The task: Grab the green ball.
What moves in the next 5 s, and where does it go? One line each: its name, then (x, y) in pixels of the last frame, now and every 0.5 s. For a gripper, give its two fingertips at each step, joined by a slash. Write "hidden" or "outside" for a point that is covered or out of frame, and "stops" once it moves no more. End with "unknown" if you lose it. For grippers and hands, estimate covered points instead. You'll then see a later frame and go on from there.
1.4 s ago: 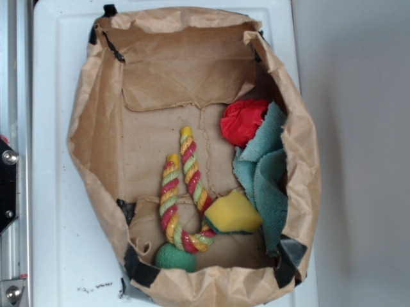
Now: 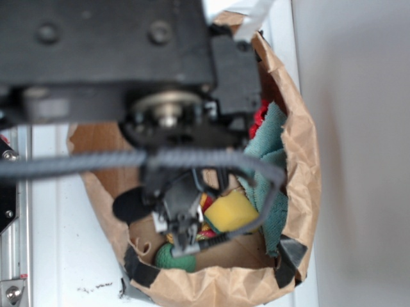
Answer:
robot's right gripper: (186, 108)/(209, 185) (182, 105)/(203, 173) (164, 163)/(198, 229) (161, 174)/(205, 238) (159, 164)/(209, 213) (169, 167)/(216, 208) (163, 198)/(208, 241) (145, 214)/(187, 262) (157, 220)/(202, 267) (176, 219)/(225, 261) (181, 212)/(232, 250)

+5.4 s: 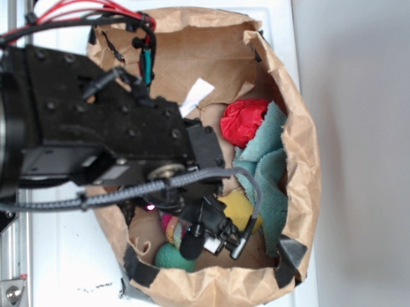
robot's right gripper: (181, 206)/(234, 241) (163, 215)/(213, 252) (154, 230)/(204, 269) (172, 239)/(219, 276) (181, 238)/(226, 275) (181, 235)/(229, 269) (164, 236)/(213, 270) (168, 245)/(220, 279) (170, 257)/(225, 292) (191, 255)/(248, 287) (203, 243)/(260, 269)

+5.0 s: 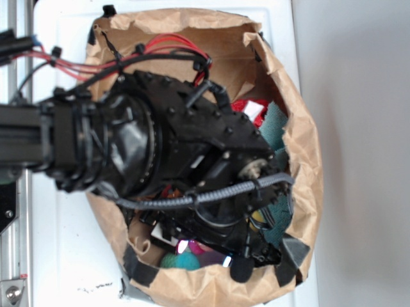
green ball: (179, 267) (178, 266) (177, 265) (177, 265) (178, 266) (179, 266) (179, 263) (178, 261) (176, 259) (174, 258) (172, 258)
yellow and green sponge: (233, 214) (234, 213) (234, 213) (235, 213) (235, 213) (236, 212) (236, 212) (237, 210) (238, 209) (239, 207) (239, 205)
robot's right gripper: (203, 243)/(260, 269) (185, 225)/(237, 254) (172, 218)/(223, 246) (172, 233)/(225, 261) (169, 243)/(224, 271) (177, 248)/(232, 276) (186, 245)/(238, 274) (178, 236)/(227, 266) (162, 235)/(210, 266) (159, 252)/(208, 284) (153, 268)/(203, 303)

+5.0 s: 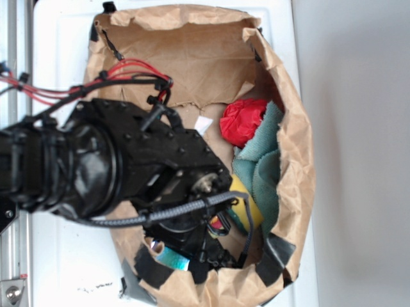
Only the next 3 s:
green ball: (172, 258) (165, 257) (162, 257) (153, 252) (158, 231) hidden hidden
robot's right gripper: (153, 268)/(203, 303) (156, 273)/(193, 299) (162, 275)/(186, 292) (164, 269)/(183, 286) (185, 207)/(201, 230) (228, 158)/(243, 185) (231, 146)/(236, 178)

